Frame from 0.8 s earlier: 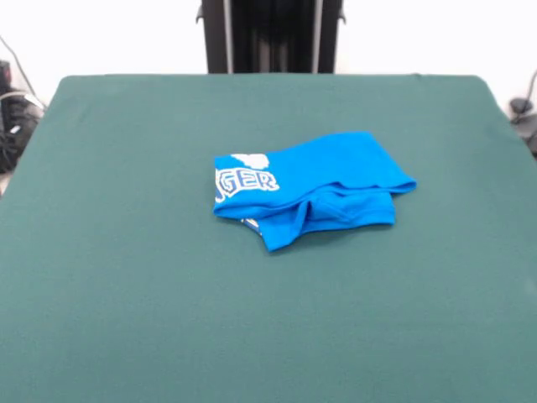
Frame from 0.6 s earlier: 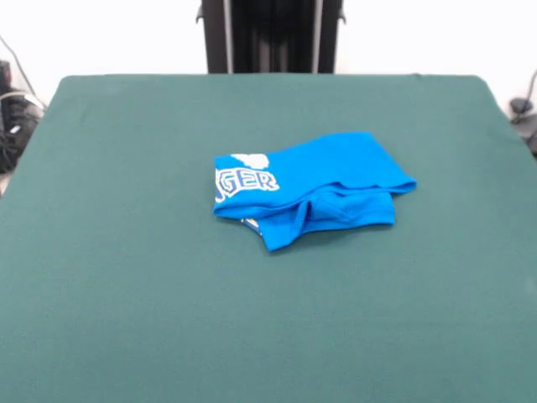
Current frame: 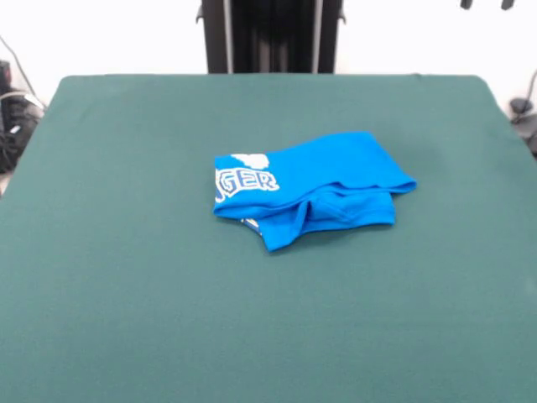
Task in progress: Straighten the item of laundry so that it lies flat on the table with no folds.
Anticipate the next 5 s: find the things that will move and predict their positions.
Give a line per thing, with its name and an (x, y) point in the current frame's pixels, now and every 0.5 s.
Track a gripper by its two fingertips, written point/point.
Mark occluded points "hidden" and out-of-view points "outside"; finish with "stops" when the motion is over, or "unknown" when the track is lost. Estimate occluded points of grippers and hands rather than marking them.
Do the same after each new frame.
gripper: (504, 16)/(474, 15) (515, 45)/(485, 44) (513, 65)/(483, 63) (481, 82)/(450, 78) (448, 103)/(416, 98) (426, 128)/(395, 122) (386, 142)/(356, 135) (358, 158)/(329, 150) (368, 169)/(338, 161) (387, 180)/(356, 173) (401, 188)/(369, 182)

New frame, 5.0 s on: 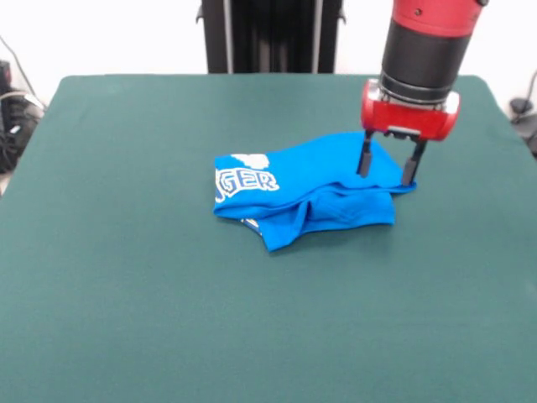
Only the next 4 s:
blue printed T-shirt: (315, 186) (315, 186) (314, 186) (313, 187) (313, 187) (314, 187) (316, 188) (353, 165) (389, 142)
gripper: (401, 187)/(369, 180) (396, 203)/(364, 197) (375, 222)/(344, 214) (365, 228)/(335, 220) (357, 227)/(342, 224) (358, 225)/(358, 225) (356, 207)/(356, 207) (367, 134)/(367, 134) (392, 34)/(392, 34)

